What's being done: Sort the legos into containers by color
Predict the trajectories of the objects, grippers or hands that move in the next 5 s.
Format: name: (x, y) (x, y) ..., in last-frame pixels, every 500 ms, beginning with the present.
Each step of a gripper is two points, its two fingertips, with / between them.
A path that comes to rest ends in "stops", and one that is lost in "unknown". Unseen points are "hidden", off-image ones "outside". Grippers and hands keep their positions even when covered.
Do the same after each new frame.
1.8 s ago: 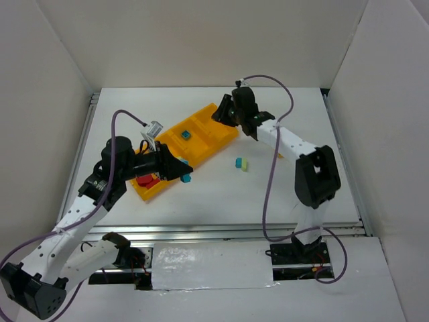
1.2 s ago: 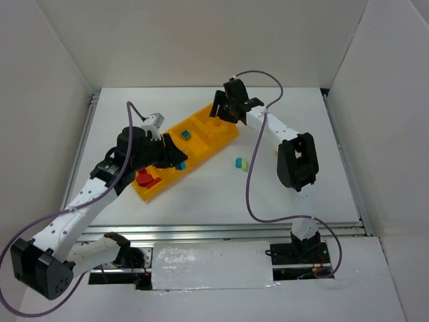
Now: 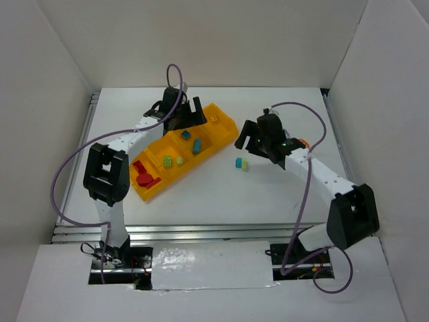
small square teal brick: (239, 162) (239, 162) (236, 165) (235, 171) (234, 174) hidden (208, 178) stops
light green brick: (244, 164) (244, 164) (242, 166) (241, 172) (240, 175) hidden hidden hidden (212, 182) (212, 181) (212, 177)
robot's left gripper: (187, 124)/(205, 120) (173, 124)/(191, 123) (170, 159)/(188, 157) (171, 160)/(189, 159) (182, 167)/(198, 163) (200, 170)/(209, 166) (207, 169)/(211, 167) (209, 169)/(212, 168) (212, 173)/(213, 175) (212, 171)/(212, 175) (208, 166)/(211, 175)
robot's right gripper: (236, 144)/(253, 149) (232, 157)/(248, 161) (232, 161)/(244, 163) (233, 165)/(243, 166) (203, 179)/(213, 174) (198, 177)/(208, 171) (198, 175)/(208, 170) (198, 178)/(214, 169) (211, 189)/(213, 178) (210, 186)/(210, 183) (212, 183)/(212, 179)

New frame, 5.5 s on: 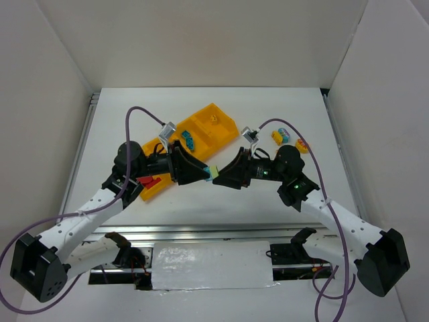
small square teal brick: (208, 174) (207, 169) (204, 154) (201, 142) hidden (198, 149) stops
light green brick: (214, 172) (220, 165) (229, 163) (226, 159) (185, 151) (170, 154) stops
flat rectangular yellow brick: hidden (284, 152) (284, 152) (284, 152) (284, 152) (284, 152) (284, 152) (284, 152) (284, 152) (276, 153) (258, 152)
robot's left gripper: (208, 167)/(209, 174) (206, 164)/(208, 167) (192, 133)/(199, 131) (182, 135)/(200, 130) (141, 109)/(164, 100) (115, 155)/(141, 148) (119, 166)/(144, 161) stops
robot's right gripper: (213, 180)/(213, 176) (220, 172)/(221, 169) (235, 164)/(238, 163) (227, 171)/(230, 170) (183, 158)/(190, 158) (157, 146)/(174, 145) (229, 123)/(248, 130) (276, 137)/(292, 149) (278, 144)/(292, 156) (284, 152)/(290, 156) (255, 150)/(262, 153)

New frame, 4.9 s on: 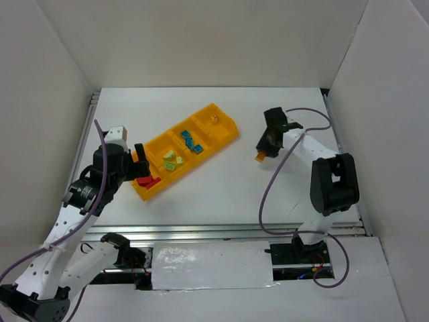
flat rectangular yellow brick: (261, 155) (224, 125) (219, 128) (217, 132) stops
rounded yellow brick with orange pattern: hidden hidden hidden (302, 146) (302, 146) (302, 145) (302, 144) (301, 142) (255, 119) (224, 120) (221, 130)
robot's right gripper: (260, 151)/(267, 155) (220, 121)/(228, 122) (211, 118)/(230, 120) (256, 105)/(276, 110) (293, 129)/(312, 139) (294, 142)/(312, 152) (295, 143)/(308, 150) (295, 144)/(307, 151) (235, 112)/(249, 117) (214, 113)/(228, 119) (223, 104)/(242, 111)

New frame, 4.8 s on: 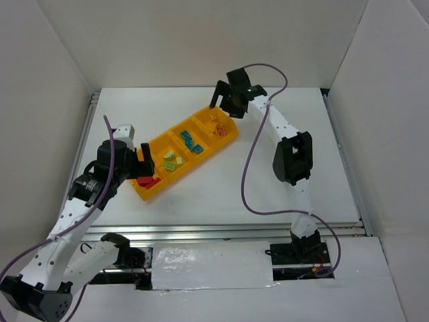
rounded teal printed brick: hidden (284, 135) (283, 136) (281, 137) (245, 143) (220, 150) hidden hidden hidden (201, 163) (208, 160)
yellow brick with black stripes: hidden (277, 138) (277, 138) (274, 138) (238, 146) hidden hidden hidden hidden (191, 163) (188, 163)
robot's left gripper: (128, 164)/(153, 163) (128, 164)/(153, 163) (130, 164)/(154, 163) (131, 165)/(154, 163) (144, 164)/(165, 162) (186, 176)/(197, 176) (192, 165)/(202, 170) (190, 161)/(195, 163) (191, 164)/(196, 167) (197, 169)/(199, 174) (199, 174)/(199, 180)
robot's right gripper: (211, 108)/(230, 115) (267, 117)/(286, 124) (273, 132)/(293, 133) (270, 136)/(285, 136) (231, 141)/(249, 139) (206, 143)/(224, 148) (186, 150)/(206, 154) (180, 150)/(200, 154) (199, 147)/(217, 151) (198, 168)/(204, 157) (198, 174)/(198, 169)

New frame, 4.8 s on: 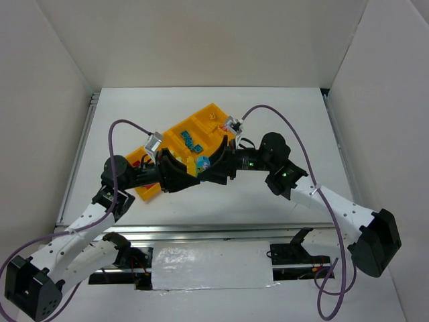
rounded teal printed brick: (203, 165) (217, 152) (203, 122) (187, 134) (189, 140) stops
yellow brick with black stripes: (192, 166) (182, 158) (175, 157) (172, 158) (179, 161) stops
robot's left gripper: (199, 174)/(199, 180) (188, 164)/(192, 168) (179, 165)/(185, 168) (177, 166)/(183, 169) (184, 169)/(188, 173) (189, 173)/(191, 178) (188, 172)/(191, 177) (188, 171)/(190, 175) (186, 170)/(189, 174) (187, 171)/(190, 176) (188, 173)/(190, 178)
robot's right gripper: (197, 176)/(199, 167) (211, 157)/(213, 154) (198, 125)/(203, 126) (180, 123)/(196, 127) (185, 135)/(194, 134) (183, 157)/(179, 162) (195, 168)/(188, 155) (184, 172)/(181, 156) (178, 166)/(177, 154) (181, 158)/(187, 149) (178, 169)/(180, 159)

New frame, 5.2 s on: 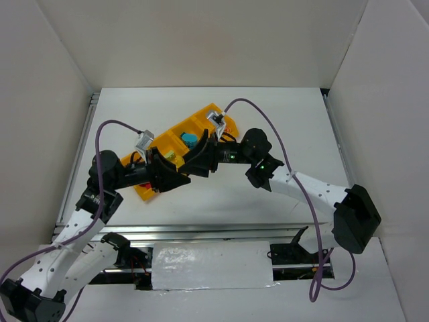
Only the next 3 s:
yellow brick with black stripes: (180, 162) (180, 160) (199, 125) (216, 117) (217, 132) stops
robot's left gripper: (189, 173)/(190, 179) (186, 168)/(193, 179) (159, 159)/(177, 162) (134, 168)/(157, 169) (123, 171)/(147, 167) (94, 171)/(121, 160) (74, 179)/(101, 168)
robot's right gripper: (178, 169)/(178, 161) (178, 167)/(178, 162) (195, 122)/(202, 123) (210, 114)/(221, 116) (213, 101)/(235, 105) (282, 130)/(307, 133) (319, 178)/(342, 180)

